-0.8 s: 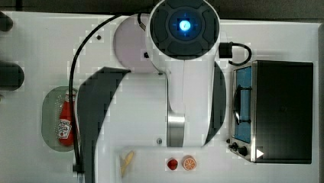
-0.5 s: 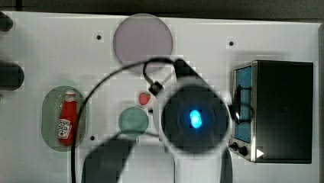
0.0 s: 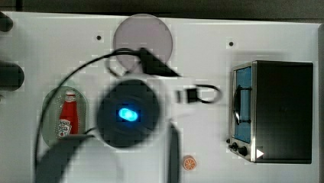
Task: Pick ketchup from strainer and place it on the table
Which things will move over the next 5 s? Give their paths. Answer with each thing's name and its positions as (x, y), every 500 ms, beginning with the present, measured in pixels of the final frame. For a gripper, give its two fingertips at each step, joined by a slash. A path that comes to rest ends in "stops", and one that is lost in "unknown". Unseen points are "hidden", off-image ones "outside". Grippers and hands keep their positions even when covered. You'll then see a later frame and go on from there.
red ketchup bottle: (68, 120) (68, 120) (68, 120) (68, 120) (67, 120) (65, 120) (63, 119) (61, 110) (59, 90) (115, 69) hidden
gripper: (165, 105)/(138, 83) (94, 108)/(65, 100) (48, 124)/(18, 125) (61, 128)/(35, 128) (77, 129)/(55, 129) (78, 130)/(60, 129) (75, 132)/(60, 131) (48, 129)/(30, 125) (38, 107)/(18, 101) (113, 80)/(96, 70) (175, 76)/(159, 66)

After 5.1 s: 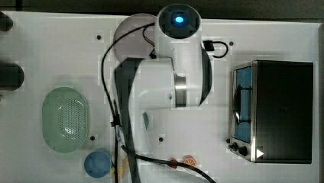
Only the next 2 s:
gripper: (181, 80)/(165, 70) (177, 95)/(163, 86) (172, 111)/(154, 103) (184, 97)/(163, 87) (180, 78)/(153, 58)

